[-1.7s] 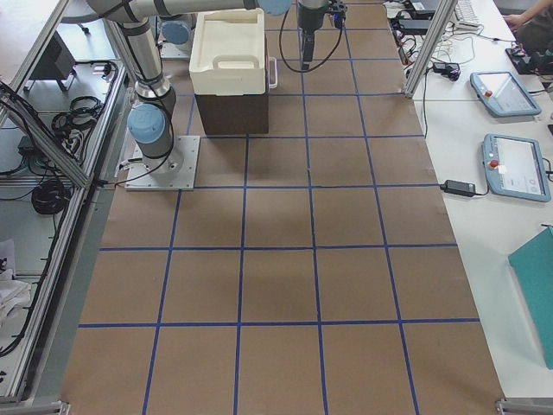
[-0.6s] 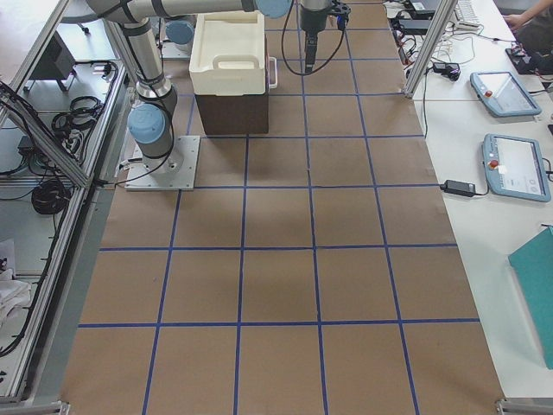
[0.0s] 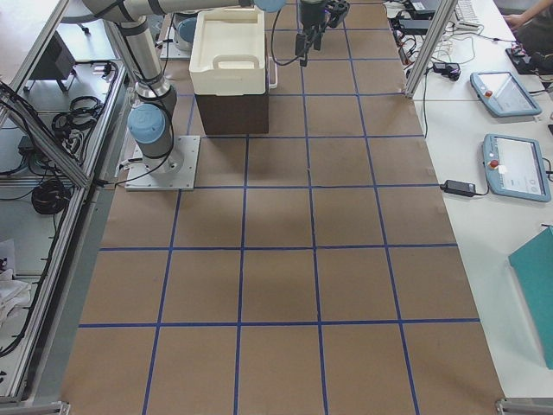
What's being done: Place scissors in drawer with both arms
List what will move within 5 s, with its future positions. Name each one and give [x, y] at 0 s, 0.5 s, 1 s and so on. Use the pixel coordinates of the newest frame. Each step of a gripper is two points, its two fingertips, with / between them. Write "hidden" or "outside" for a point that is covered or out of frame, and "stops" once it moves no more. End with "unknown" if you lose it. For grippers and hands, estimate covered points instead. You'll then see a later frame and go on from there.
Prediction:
robot's left gripper: outside [324, 2]/[308, 5] [335, 5]/[319, 7] [335, 12]/[319, 13] [335, 15]/[320, 15] [333, 17]/[320, 17] [332, 18]/[322, 18] [331, 15]/[325, 15] [329, 8]/[324, 8] [323, 0]/[317, 0] outside
robot's right gripper: [316, 51]/[304, 66] [317, 46]/[298, 57] [312, 47]/[292, 54] [308, 54]/[287, 57] [301, 60]/[282, 61] [296, 68]/[277, 67] [295, 71]/[276, 70] [294, 73]/[275, 72] [292, 75]/[274, 72] [292, 76]/[273, 73] [290, 79]/[272, 76]

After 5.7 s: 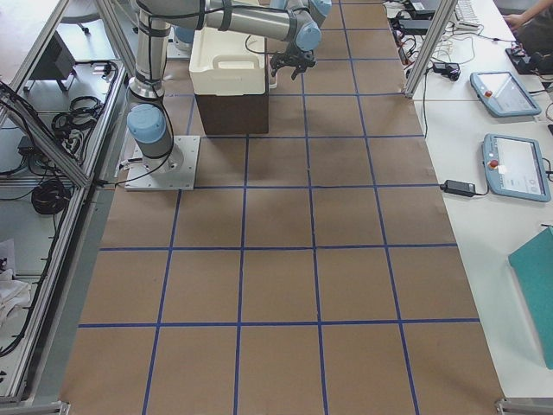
wooden drawer with white handle: [245, 78] [249, 78] [253, 78] [257, 78] [262, 78] [267, 78] [272, 78] [275, 78] stops
robot's right gripper: [291, 80]/[273, 77] [292, 81]/[274, 78] [300, 81]/[281, 80] [306, 79]/[287, 80] [310, 79]/[291, 80] [315, 78]/[297, 81] [319, 78]/[300, 80] [322, 77]/[304, 80] [325, 77]/[307, 81] stops

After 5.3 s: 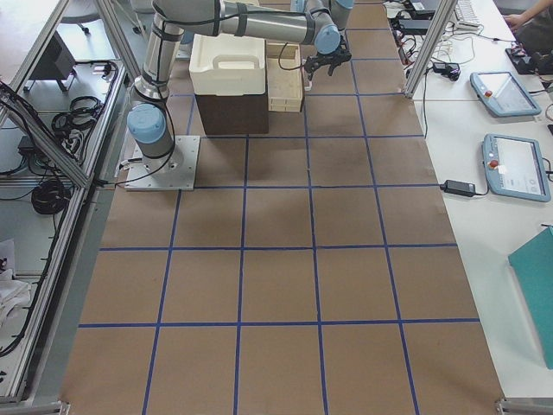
orange-handled scissors: hidden hidden hidden hidden hidden hidden hidden hidden [298, 11] [295, 26] [294, 51]
wooden drawer with white handle: [279, 78] [279, 78] [279, 78] [279, 78] [281, 78] [285, 79] [288, 80] [291, 80] stops
robot's left gripper: outside [303, 0]/outside [304, 2]/[297, 1] [304, 3]/[297, 2] [304, 3]/[297, 2] [304, 4]/[297, 3] [304, 4]/[297, 3] [303, 8]/[296, 7] [302, 19]/[295, 18] [301, 32]/[293, 32] [297, 52]/[289, 51]
robot's right gripper: [328, 76]/[310, 80] [327, 78]/[308, 81] [325, 80]/[306, 81] [325, 82]/[306, 84] [327, 82]/[309, 85] [331, 83]/[313, 87] [335, 82]/[317, 87] [338, 83]/[320, 88] [342, 81]/[325, 87] [345, 70]/[330, 80] [336, 63]/[328, 76]

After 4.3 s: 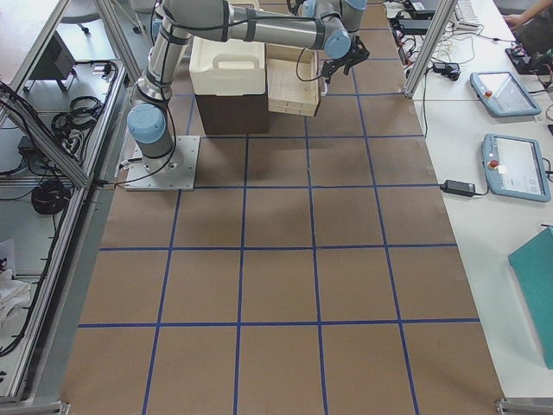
orange-handled scissors: [296, 16] [294, 42] [293, 57] [290, 66] [288, 74] [286, 75] stops
robot's left gripper: [301, 27]/[294, 26] [299, 44]/[292, 43] [293, 62]/[286, 61] [293, 74]/[286, 73] [291, 76]/[284, 76] [288, 77]/[281, 76] [289, 76]/[278, 75] [299, 57]/[279, 57] [306, 11]/[290, 15] outside outside
robot's right gripper: [344, 76]/[328, 83] [341, 65]/[331, 78] [330, 58]/[326, 73] [328, 59]/[329, 74] [329, 63]/[330, 79] [329, 64]/[330, 79] [329, 63]/[330, 79] [327, 62]/[328, 77] [326, 62]/[326, 78] [323, 55]/[324, 71] [319, 44]/[320, 61]

